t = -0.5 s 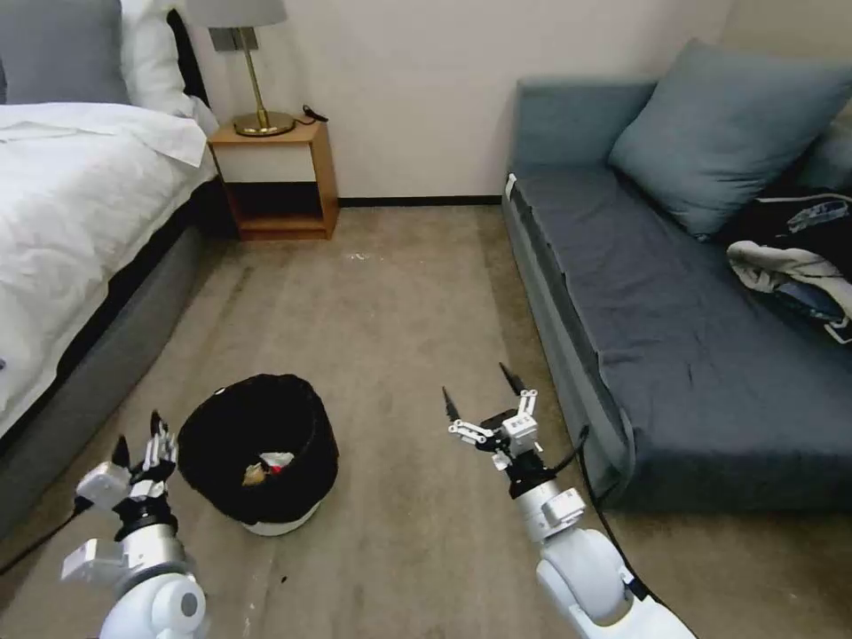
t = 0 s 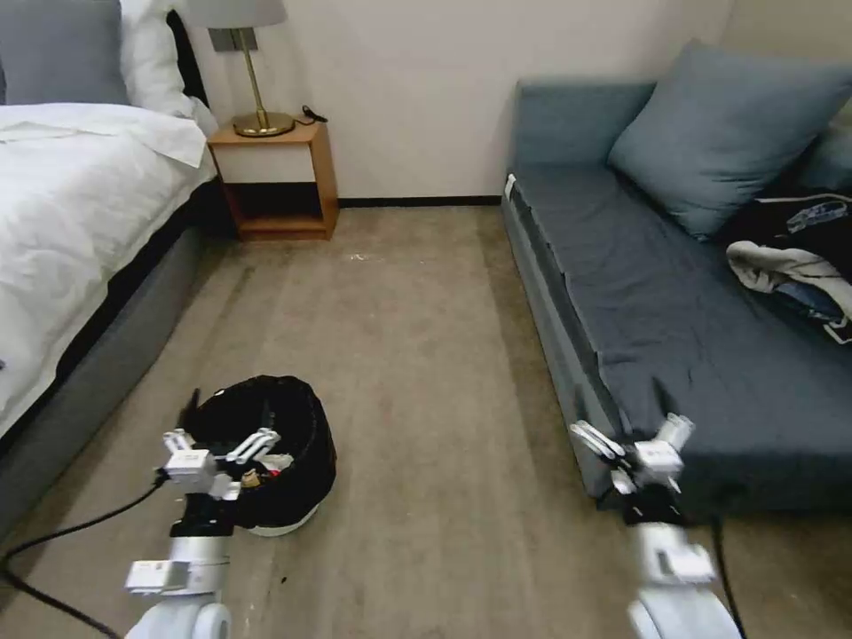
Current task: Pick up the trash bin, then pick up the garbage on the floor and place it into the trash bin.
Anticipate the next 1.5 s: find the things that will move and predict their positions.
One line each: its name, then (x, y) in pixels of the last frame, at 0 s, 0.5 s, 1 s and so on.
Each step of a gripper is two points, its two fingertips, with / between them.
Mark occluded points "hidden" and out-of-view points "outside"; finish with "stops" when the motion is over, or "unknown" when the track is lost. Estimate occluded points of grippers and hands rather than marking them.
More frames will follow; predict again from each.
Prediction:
robot's left gripper: (190, 394)/(261, 392) (240, 393)/(301, 392) stops
robot's right gripper: (638, 371)/(564, 380) (686, 432)/(608, 429) stops

